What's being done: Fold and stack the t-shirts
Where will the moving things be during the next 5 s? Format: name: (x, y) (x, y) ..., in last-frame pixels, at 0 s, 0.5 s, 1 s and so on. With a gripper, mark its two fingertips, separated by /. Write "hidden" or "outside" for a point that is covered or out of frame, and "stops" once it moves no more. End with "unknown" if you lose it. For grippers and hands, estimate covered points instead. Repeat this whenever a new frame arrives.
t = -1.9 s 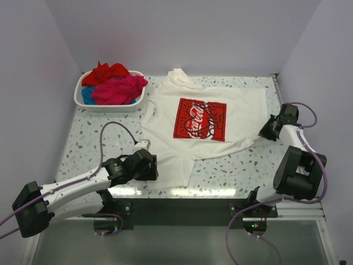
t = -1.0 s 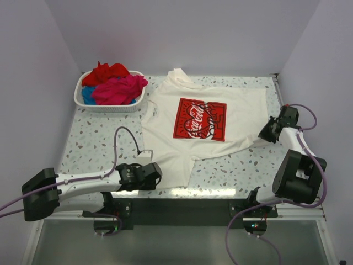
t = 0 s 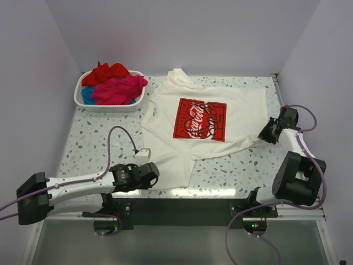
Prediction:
white t-shirt with red print: (201, 124) (201, 124) (201, 124) (201, 124) (201, 125) (200, 127) (201, 130) (202, 130) (203, 124) (204, 118) (204, 116)
robot's left gripper: (148, 182)/(148, 182) (143, 182)/(154, 183) (144, 184)/(158, 185) (148, 182)/(159, 184) (156, 182)/(156, 182) (154, 184)/(154, 184) (151, 184)/(151, 184) (156, 173)/(156, 173) (166, 135)/(166, 135) (171, 113)/(171, 113) (163, 106)/(164, 106)
robot's right gripper: (260, 137)/(260, 137) (259, 138)/(259, 138) (259, 138)/(259, 138) (258, 138)/(258, 138) (258, 139)/(258, 139) (264, 139)/(264, 139) (265, 146)/(266, 147) (264, 148)/(264, 148) (263, 139)/(263, 140) (263, 132)/(263, 132) (263, 130)/(263, 130)

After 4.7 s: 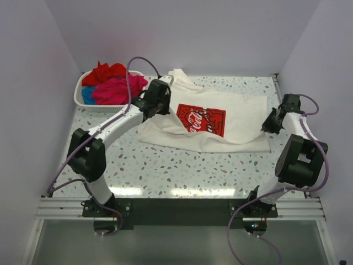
robot's left gripper: (167, 109)/(167, 109) (162, 106)/(162, 106) (161, 103)/(161, 103) (151, 87)/(168, 86) (175, 124)/(191, 128) (178, 133)/(194, 137) (175, 137)/(190, 142) (174, 137)/(190, 141) (173, 137)/(189, 142) (156, 123)/(173, 125) (151, 132)/(167, 133)
robot's right gripper: (263, 130)/(263, 130) (265, 128)/(265, 128) (266, 127)/(266, 127) (269, 108)/(282, 118) (237, 128)/(249, 134) (233, 132)/(244, 138) (234, 128)/(245, 134) (235, 125)/(247, 131) (240, 106)/(252, 112) (234, 125)/(246, 131) (232, 131)/(242, 138)

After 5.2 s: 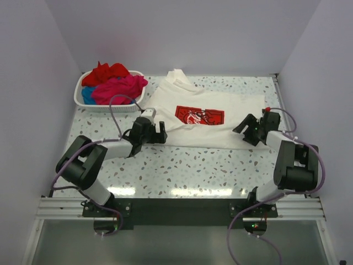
white t-shirt with red print: (203, 116) (204, 127) (205, 131) (205, 131) (205, 131) (205, 131) (205, 131) (204, 131) (204, 131) (201, 132) (201, 132)
robot's left gripper: (150, 135)/(166, 136) (152, 149)/(168, 151) (143, 151)/(161, 153) (128, 146)/(146, 143) (131, 148)/(148, 144) (142, 151)/(159, 149) (147, 157)/(162, 155) (147, 158)/(162, 156) (145, 159)/(160, 157) (139, 159)/(156, 157) (144, 125)/(161, 124)
robot's right gripper: (234, 131)/(243, 140) (240, 146)/(252, 159) (228, 132)/(241, 136) (170, 141)/(182, 137) (165, 151)/(172, 147) (167, 151)/(172, 149) (170, 150)/(170, 150) (181, 129)/(181, 129) (180, 121)/(182, 121) (188, 118)/(197, 118) (181, 124)/(189, 123)

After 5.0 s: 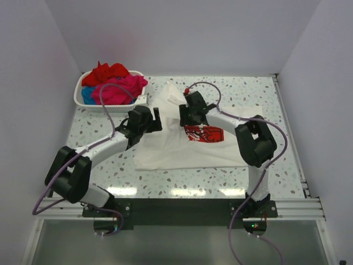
white t-shirt with red print: (201, 132) (201, 132) (201, 132) (201, 131) (200, 131) (199, 130) (199, 130) (199, 130) (199, 139) (199, 148) (199, 149)
robot's left gripper: (144, 124)/(161, 123) (154, 118)/(169, 117) (159, 120)/(173, 118) (158, 120)/(172, 117) (157, 120)/(171, 117) (155, 120)/(170, 117) (157, 129)/(174, 128) (157, 134)/(173, 134) (156, 138)/(172, 138) (156, 150)/(172, 151) (151, 123)/(169, 122)
robot's right gripper: (181, 124)/(189, 123) (180, 125)/(186, 124) (181, 124)/(182, 124) (184, 125)/(185, 125) (191, 123)/(191, 123) (190, 123)/(201, 122) (215, 128)/(229, 130) (221, 139)/(236, 141) (221, 142)/(235, 146) (222, 154)/(236, 160) (241, 114)/(254, 120)

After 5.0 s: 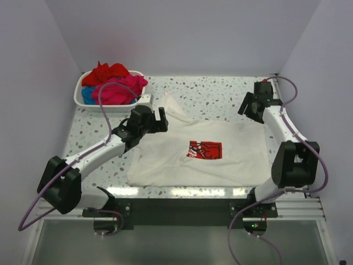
white t-shirt with red print: (199, 149) (199, 149) (199, 149) (199, 149) (199, 149) (199, 149) (199, 150) (199, 151) (200, 153) (200, 158) (201, 162)
robot's left gripper: (150, 123)/(168, 123) (149, 133)/(166, 133) (147, 132)/(165, 133) (146, 132)/(164, 133) (161, 108)/(178, 109) (165, 105)/(177, 106) (168, 109)/(173, 110) (168, 112)/(168, 112) (164, 113)/(164, 113) (164, 131)/(164, 131) (164, 148)/(164, 148)
robot's right gripper: (242, 114)/(255, 119) (258, 118)/(269, 123) (257, 119)/(266, 123) (261, 121)/(263, 122) (262, 125)/(263, 125) (261, 125)/(261, 125) (260, 124)/(260, 124) (261, 127)/(261, 127) (265, 129)/(265, 129) (273, 136)/(273, 136) (277, 143)/(277, 143)

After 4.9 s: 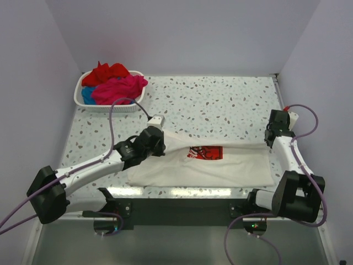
robot's left gripper: (164, 147)/(164, 147) (165, 158)/(166, 159) (154, 151)/(173, 154) (148, 148)/(166, 149) (144, 150)/(159, 151) (146, 151)/(154, 152) (149, 152)/(150, 152) (138, 155)/(146, 155) (143, 159)/(145, 159) (144, 158)/(144, 158) (144, 163)/(144, 163)
robot's right gripper: (276, 143)/(276, 143) (280, 148)/(280, 148) (281, 138)/(296, 150) (257, 134)/(273, 142) (245, 140)/(258, 147) (232, 143)/(246, 148) (231, 143)/(246, 147) (231, 143)/(245, 147) (230, 143)/(244, 147) stops

